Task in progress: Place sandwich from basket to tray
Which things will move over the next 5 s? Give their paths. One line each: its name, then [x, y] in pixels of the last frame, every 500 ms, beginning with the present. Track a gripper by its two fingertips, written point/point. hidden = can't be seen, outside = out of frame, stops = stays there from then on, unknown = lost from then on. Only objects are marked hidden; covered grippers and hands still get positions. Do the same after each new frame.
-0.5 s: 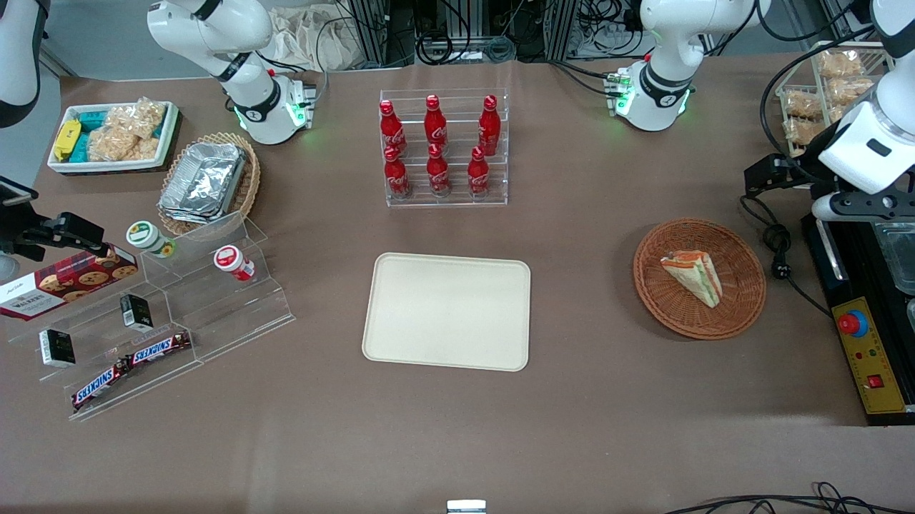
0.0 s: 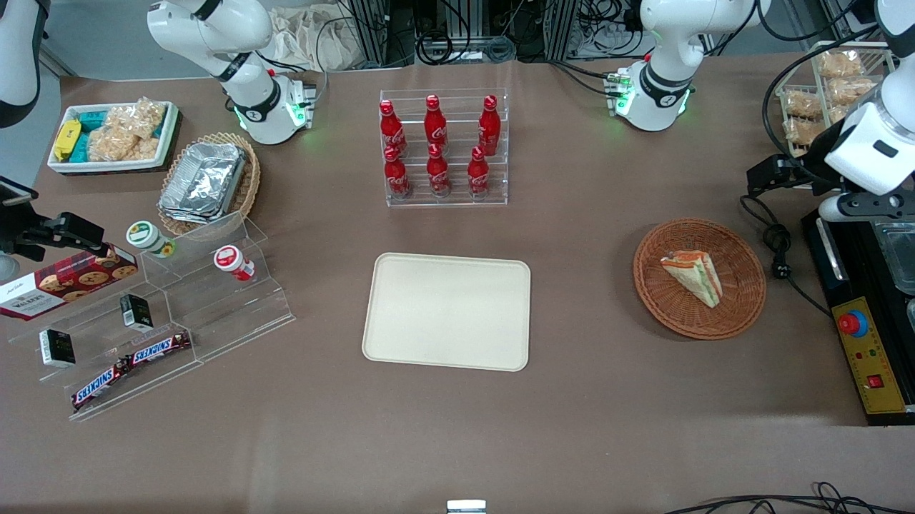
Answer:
wrapped triangular sandwich: [693, 276] [693, 276] [693, 276] [693, 276] [693, 276] [697, 277] [679, 278] [608, 276] [544, 288] [517, 300] [511, 304]
gripper: [750, 202]/[807, 199] [737, 220]/[785, 206] [708, 256]/[744, 236] [688, 279]/[716, 255] [682, 288]/[707, 263] [690, 283]/[702, 271] [706, 274]/[716, 266] [619, 259]/[628, 256] [526, 275]/[534, 276] [511, 292]/[520, 293] [505, 298]/[517, 300]

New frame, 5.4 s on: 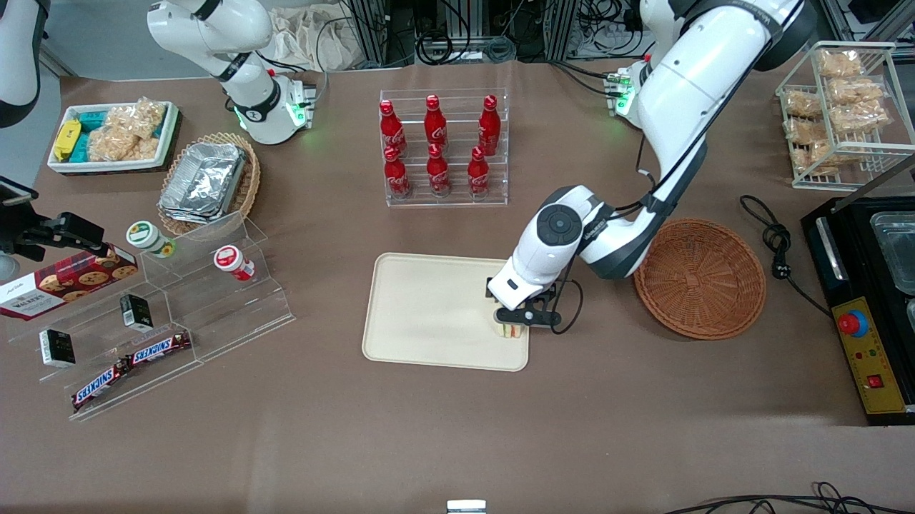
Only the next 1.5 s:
gripper: [495, 306]/[527, 308] [553, 314]/[598, 306] [626, 251]/[678, 245] [723, 192]/[780, 184]

